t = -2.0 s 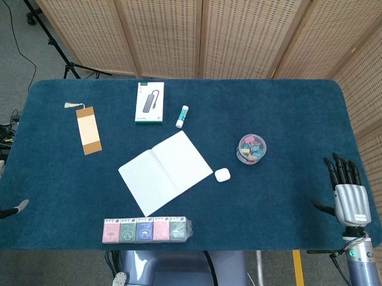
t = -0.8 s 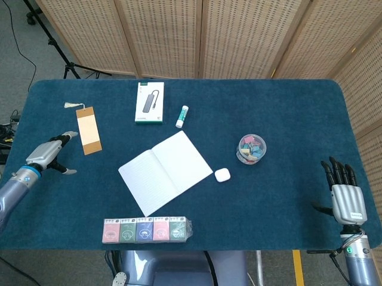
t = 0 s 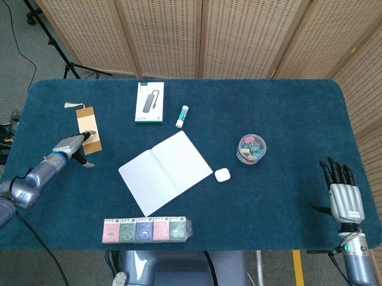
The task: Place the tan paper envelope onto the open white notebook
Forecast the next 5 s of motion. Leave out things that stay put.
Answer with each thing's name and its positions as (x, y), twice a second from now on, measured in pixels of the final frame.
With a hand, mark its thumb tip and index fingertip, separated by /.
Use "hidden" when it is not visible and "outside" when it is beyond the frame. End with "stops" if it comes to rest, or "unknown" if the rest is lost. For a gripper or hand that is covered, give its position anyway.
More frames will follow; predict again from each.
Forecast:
tan paper bookmark with tassel: (89, 130) (90, 133) (89, 142) (86, 159) (87, 164) stops
left robot hand: (94, 166)/(95, 132) (95, 172)/(99, 139) (90, 184)/(98, 150) (80, 201)/(94, 167) (70, 192)/(87, 156) (62, 177)/(81, 145) (75, 174)/(97, 155) (84, 172)/(104, 158) (91, 169)/(102, 164) (93, 169)/(101, 166) (93, 168)/(99, 167)

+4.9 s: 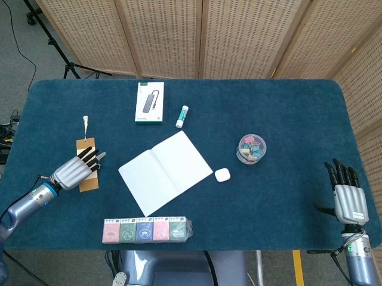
tan paper bookmark with tassel: (87, 164) (86, 164) (88, 145) (109, 132) (138, 136) (152, 140) (166, 152) (170, 158) (173, 164) (174, 166) (171, 167)
left robot hand: (93, 169)/(99, 167) (93, 167)/(98, 166) (92, 150)/(98, 148) (113, 138)/(118, 135) (142, 138)/(148, 135) (157, 140)/(163, 137) (170, 152)/(177, 148) (175, 157)/(182, 153) (179, 161)/(186, 157) (181, 165)/(189, 160) (177, 166)/(184, 160)

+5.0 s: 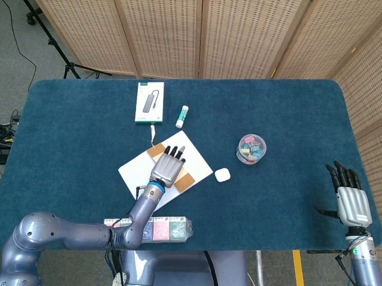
left robot hand: (177, 166)/(184, 160) (174, 167)/(183, 160) (169, 174)/(184, 150) (159, 175)/(176, 139) (142, 176)/(156, 142) (138, 180)/(151, 150) (141, 181)/(155, 153) (142, 179)/(155, 151) (143, 180)/(158, 153) (146, 181)/(161, 155) (147, 180)/(162, 153)

